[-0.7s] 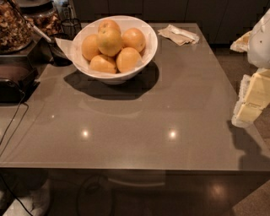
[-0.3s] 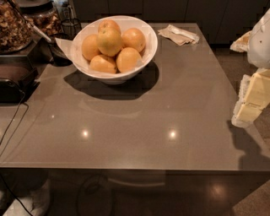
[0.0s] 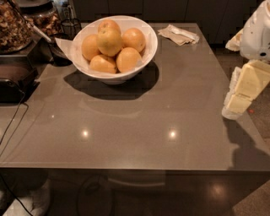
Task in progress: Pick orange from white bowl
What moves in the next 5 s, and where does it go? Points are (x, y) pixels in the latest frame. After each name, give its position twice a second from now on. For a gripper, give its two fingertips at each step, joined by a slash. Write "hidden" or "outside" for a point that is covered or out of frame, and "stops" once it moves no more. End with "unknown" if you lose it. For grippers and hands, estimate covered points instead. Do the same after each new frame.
robot gripper: (229, 115)/(227, 46) (207, 98)/(212, 39) (181, 80)/(193, 27) (161, 66)/(178, 17) (129, 47)/(154, 8) (128, 47)/(154, 8) (113, 43)/(145, 8) (94, 38)/(132, 8) (90, 37)/(127, 11) (91, 38)/(126, 15) (95, 41)/(125, 22)

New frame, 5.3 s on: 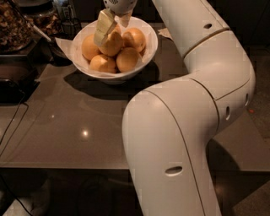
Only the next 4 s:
greenish orange: (110, 42) (110, 42) (110, 42) (111, 42) (110, 42) (112, 36) (114, 32) (116, 33) (120, 36)
robot gripper: (98, 43)/(124, 26) (97, 48)/(124, 30) (99, 52)/(123, 34) (101, 54)/(122, 36) (102, 53)/(121, 35) (105, 48)/(122, 30) (108, 43)/(123, 24) (109, 45)/(125, 26) (111, 47)/(129, 27)

